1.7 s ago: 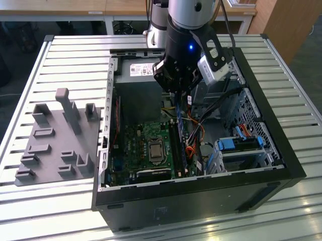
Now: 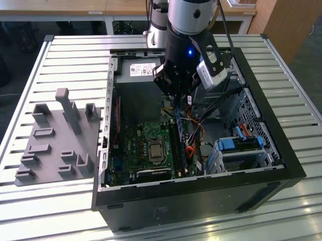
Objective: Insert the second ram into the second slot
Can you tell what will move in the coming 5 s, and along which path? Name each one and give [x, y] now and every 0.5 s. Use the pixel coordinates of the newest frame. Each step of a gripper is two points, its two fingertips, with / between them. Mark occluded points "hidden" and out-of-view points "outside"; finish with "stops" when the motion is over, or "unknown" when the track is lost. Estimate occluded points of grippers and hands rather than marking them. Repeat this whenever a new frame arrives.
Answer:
blue RAM stick: [179, 117] [178, 118] [178, 119] [178, 120] [178, 121] [178, 122] [178, 123] [178, 123] stops
black robot gripper: [176, 112]/[180, 112] [176, 113]/[179, 113] [176, 114]/[179, 114] [176, 114]/[179, 114] [175, 115]/[179, 115] [175, 116]/[179, 116] [175, 117]/[179, 117] [175, 118]/[179, 118] stops

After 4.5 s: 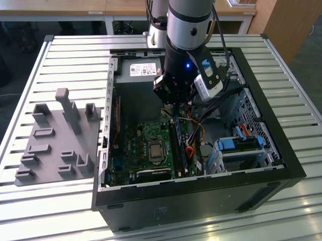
blue RAM stick: [177, 125] [177, 125] [177, 126] [177, 127] [177, 127] [177, 128] [177, 129] stops
black robot gripper: [175, 119]/[178, 119] [175, 120]/[178, 120] [175, 120]/[178, 120] [175, 121]/[178, 121] [174, 122]/[178, 122] [174, 123]/[178, 123] [174, 123]/[178, 123] [174, 124]/[178, 124] stops

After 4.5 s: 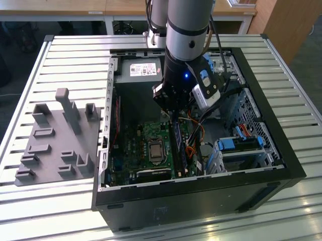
blue RAM stick: [177, 130] [177, 131] [177, 132] [177, 134] [177, 135] [177, 136] [177, 137] stops
black robot gripper: [174, 125]/[178, 125] [174, 126]/[178, 126] [175, 127]/[178, 127] [175, 129]/[178, 129] [175, 130]/[178, 130] [175, 131]/[178, 131] [175, 132]/[178, 132] stops

